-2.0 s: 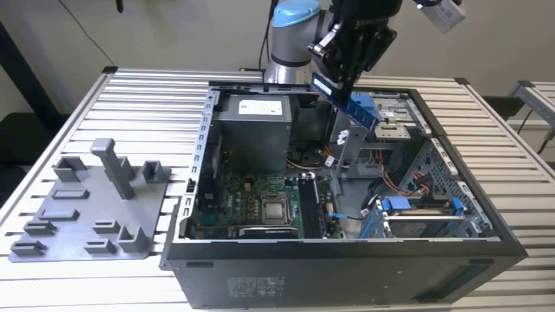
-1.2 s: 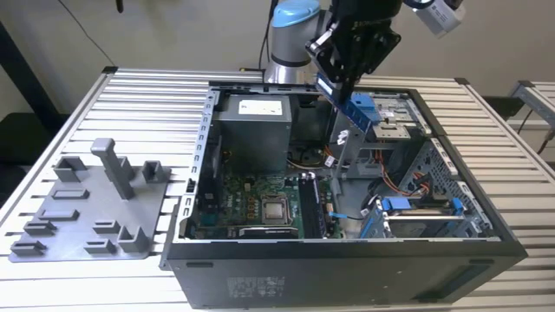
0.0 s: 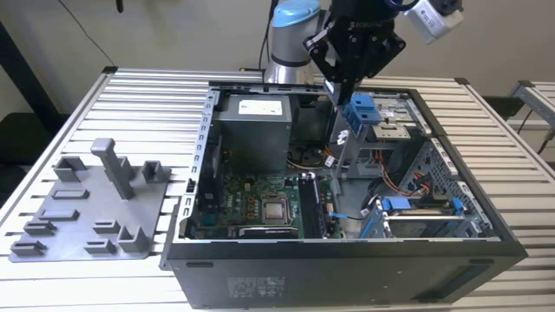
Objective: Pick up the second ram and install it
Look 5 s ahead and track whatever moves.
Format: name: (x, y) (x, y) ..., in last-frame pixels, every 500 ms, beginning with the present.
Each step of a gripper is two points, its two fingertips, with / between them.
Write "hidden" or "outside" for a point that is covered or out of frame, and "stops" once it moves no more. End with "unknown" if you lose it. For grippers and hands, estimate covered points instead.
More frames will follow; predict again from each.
RAM stick with white label: (343, 105) (343, 105) (343, 107) (343, 107) (343, 107) (343, 107) (343, 109) (343, 113) (342, 118) (342, 124) (342, 126)
gripper: (341, 99)/(339, 100) (341, 100)/(339, 100) (341, 100)/(339, 101) (342, 101)/(339, 101) (342, 101)/(339, 101) (342, 101)/(339, 101) (341, 102)/(339, 102) (341, 106)/(338, 106) (341, 110)/(338, 110) (341, 114)/(339, 114) (341, 118)/(339, 118)

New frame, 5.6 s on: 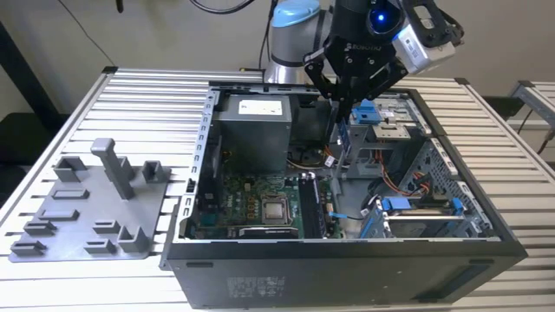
RAM stick with white label: (342, 127) (342, 128) (341, 130) (341, 132) (340, 135) (339, 137) (338, 139) (338, 140) (337, 142) (337, 144) (336, 146)
gripper: (341, 118)/(339, 118) (341, 118)/(339, 118) (341, 121)/(339, 121) (342, 125)/(339, 125) (341, 126)/(339, 126) (340, 127)/(338, 127) (338, 129)/(336, 129) (338, 130)/(335, 130) (337, 130)/(335, 130) (336, 132)/(334, 132) (336, 135)/(333, 135)

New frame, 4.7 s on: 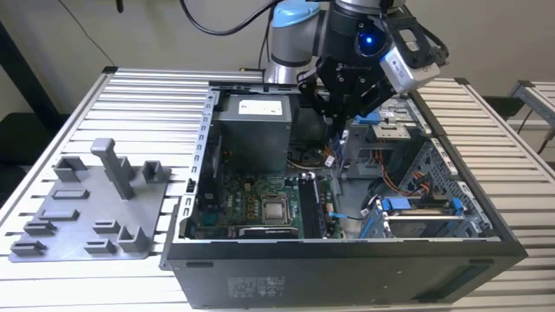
RAM stick with white label: (336, 145) (336, 148) (335, 150) (335, 152) (334, 154) (333, 155) (333, 157) (332, 158) stops
gripper: (336, 133)/(333, 133) (335, 135)/(333, 135) (335, 138)/(332, 138) (334, 140)/(332, 140) (333, 142)/(331, 142) (333, 143)/(331, 143) (333, 143)/(330, 144) (332, 144)/(330, 144) (332, 146)/(329, 146) stops

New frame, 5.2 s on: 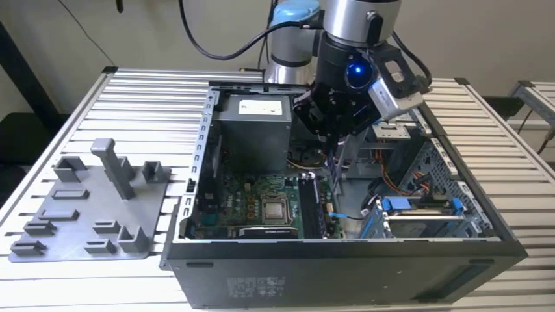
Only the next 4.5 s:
RAM stick with white label: (331, 163) (331, 165) (330, 167) (329, 169) (328, 172) (326, 175) (326, 176) (325, 178) (324, 181) (321, 184)
gripper: (330, 150)/(328, 150) (330, 151)/(328, 151) (329, 154)/(326, 154) (327, 158)/(325, 158) (326, 161)/(324, 162) (326, 163)/(323, 163) (325, 164)/(323, 164) (325, 165)/(322, 165) (324, 168)/(321, 168) (322, 171)/(320, 171)

